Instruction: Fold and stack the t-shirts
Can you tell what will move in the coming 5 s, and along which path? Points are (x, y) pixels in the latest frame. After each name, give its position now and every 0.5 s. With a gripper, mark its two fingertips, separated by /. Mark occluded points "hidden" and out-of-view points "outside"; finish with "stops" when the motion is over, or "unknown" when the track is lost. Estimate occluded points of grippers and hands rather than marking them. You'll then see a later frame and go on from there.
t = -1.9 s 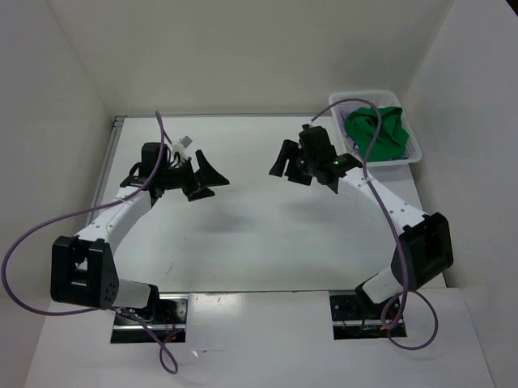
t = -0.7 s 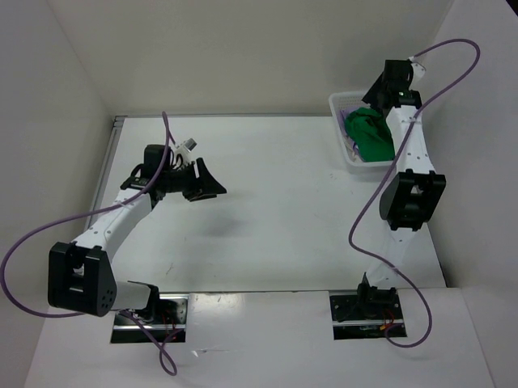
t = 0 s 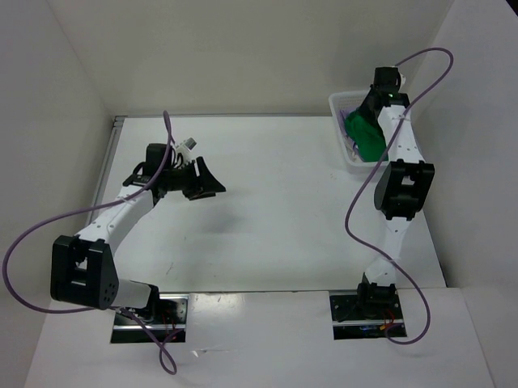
green t-shirt: (377, 133) (342, 83) (280, 147) (226, 204) stops
robot's left gripper: (216, 193)/(225, 189) (212, 162)/(222, 157) (171, 157)/(181, 147) (177, 198)/(185, 190) (209, 213)/(217, 207) (209, 217)/(213, 210) (209, 224)/(213, 214) (210, 224)/(213, 217) (209, 218)/(211, 211) (207, 208)/(207, 208) (194, 177)/(194, 177)
robot's right gripper: (364, 115)/(364, 115) (355, 18)/(355, 18) (256, 185)/(262, 187) (277, 189)/(282, 190) (285, 221)/(289, 222) (285, 222)/(290, 224) (283, 221)/(289, 223) (283, 221)/(289, 224) (281, 222)/(290, 225) (279, 228)/(290, 232) (275, 236)/(276, 237)

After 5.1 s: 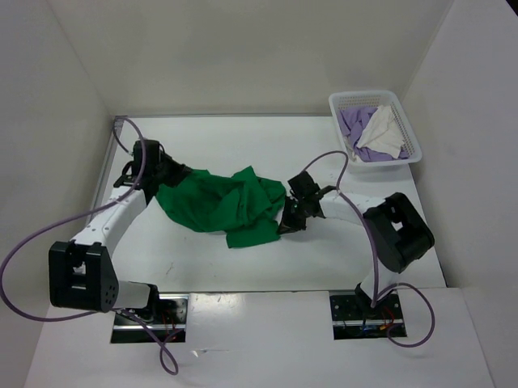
green t-shirt: (224, 204) (224, 133) (226, 111) (218, 186) (226, 176) (226, 177) (226, 177) (226, 177) (227, 173) (228, 159) (230, 145)
robot's left gripper: (190, 169)/(190, 169) (134, 73)/(134, 73) (112, 56)/(112, 56) (165, 109)/(165, 109) (160, 125)/(175, 109) (166, 201)/(170, 196) (167, 211)/(170, 204) (169, 206)/(171, 200) (159, 172)/(159, 172) (94, 45)/(94, 45) (140, 91)/(140, 91)
robot's right gripper: (277, 231)/(277, 231) (312, 73)/(312, 73) (349, 47)/(349, 47) (300, 139)/(300, 139) (300, 163)/(300, 163) (298, 172)/(298, 172) (298, 177)/(298, 177) (298, 177)/(298, 177) (303, 149)/(303, 149) (374, 31)/(374, 31) (323, 45)/(323, 45)

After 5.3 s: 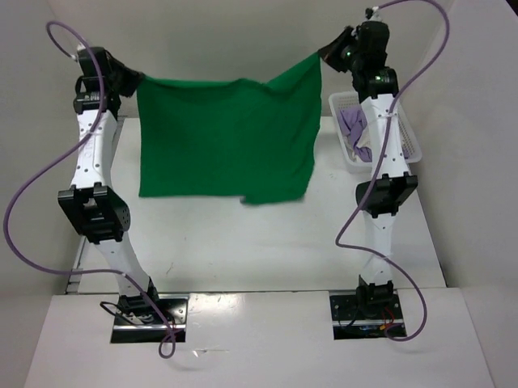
green t-shirt: (231, 137) (235, 151) (239, 165) (240, 170) (240, 167) (240, 163) (240, 162) (240, 162) (240, 162) (240, 163) (241, 179)
robot's left gripper: (142, 74)/(142, 74) (118, 60)/(118, 60) (156, 186)/(156, 186) (152, 205)/(152, 205) (153, 194)/(153, 194) (155, 180)/(155, 180) (146, 179)/(152, 170) (154, 208)/(157, 202) (157, 202)/(158, 201) (156, 198)/(156, 198) (149, 220)/(149, 220)
robot's right gripper: (319, 50)/(319, 50) (342, 22)/(342, 22) (321, 200)/(321, 200) (327, 214)/(327, 214) (318, 167)/(318, 167) (311, 142)/(311, 142) (304, 133)/(309, 136) (318, 186)/(320, 188) (320, 185)/(326, 189) (323, 187)/(323, 187) (333, 214)/(333, 214)

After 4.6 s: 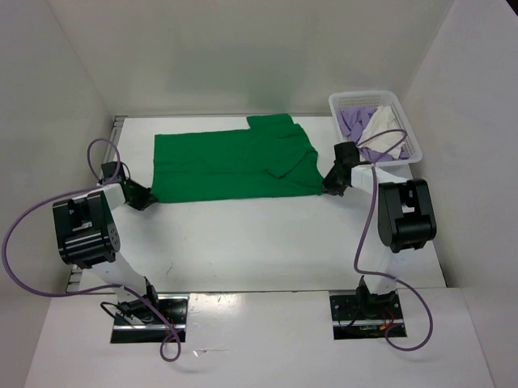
green t-shirt: (240, 163) (242, 184) (242, 189) (242, 189) (242, 189) (242, 189) (242, 189) (242, 189) (242, 189) (242, 194) (242, 200)
robot's left gripper: (155, 199)/(155, 199) (149, 224)/(149, 224) (150, 213)/(154, 206) (202, 209)/(202, 209) (196, 210)/(196, 210) (191, 213)/(191, 213) (189, 213)/(190, 213) (187, 214)/(187, 214) (201, 209)/(202, 209) (203, 220)/(204, 220) (191, 215)/(192, 215)
robot's right gripper: (324, 191)/(324, 191) (333, 214)/(334, 214) (328, 209)/(328, 209) (288, 208)/(288, 208) (288, 206)/(288, 206) (289, 207)/(289, 207) (287, 206)/(287, 206) (270, 173)/(270, 173) (269, 208)/(269, 208) (270, 223)/(270, 223) (277, 218)/(279, 218)

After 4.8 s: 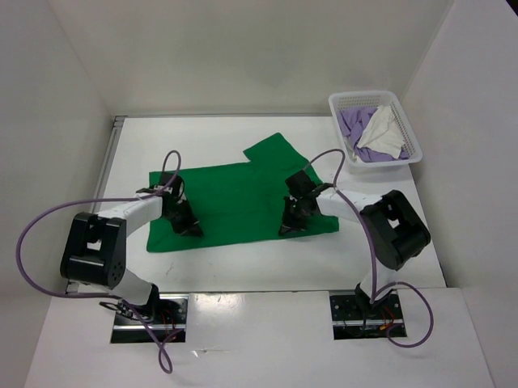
green t-shirt: (242, 200) (242, 200) (242, 200) (242, 200) (242, 200) (242, 200) (242, 200) (242, 200) (242, 200) (242, 208) (244, 215)
robot's left gripper: (200, 234)/(201, 233) (166, 170)/(168, 168) (145, 167)/(151, 160) (146, 172)/(150, 168) (148, 172)/(152, 169) (152, 172)/(152, 172) (153, 175)/(153, 175) (153, 176)/(153, 176) (152, 170)/(152, 170) (152, 186)/(152, 186) (147, 199)/(147, 199)
robot's right gripper: (279, 233)/(279, 233) (268, 182)/(268, 182) (263, 182)/(263, 182) (260, 166)/(264, 167) (269, 137)/(280, 140) (276, 135)/(288, 138) (273, 132)/(281, 135) (274, 136)/(274, 136) (284, 131)/(284, 131) (311, 177)/(311, 177) (327, 202)/(327, 202)

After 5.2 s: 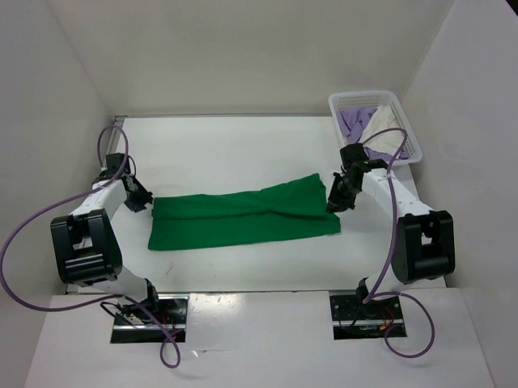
robot's left gripper: (145, 206)/(150, 203) (159, 190)/(166, 184) (176, 203)/(183, 198) (176, 198)/(183, 193) (177, 195)/(183, 190) (175, 193)/(182, 187) (177, 199)/(183, 194) (178, 199)/(185, 193) (179, 195)/(186, 190) (185, 193)/(192, 189) (183, 203)/(189, 198)
robot's right gripper: (328, 210)/(329, 211) (306, 199)/(306, 199) (278, 194)/(288, 196) (282, 202)/(282, 202) (269, 231)/(276, 232) (273, 217)/(278, 217) (273, 227)/(282, 227) (277, 227)/(277, 227) (268, 234)/(268, 234) (275, 215)/(275, 215) (303, 198)/(303, 198)

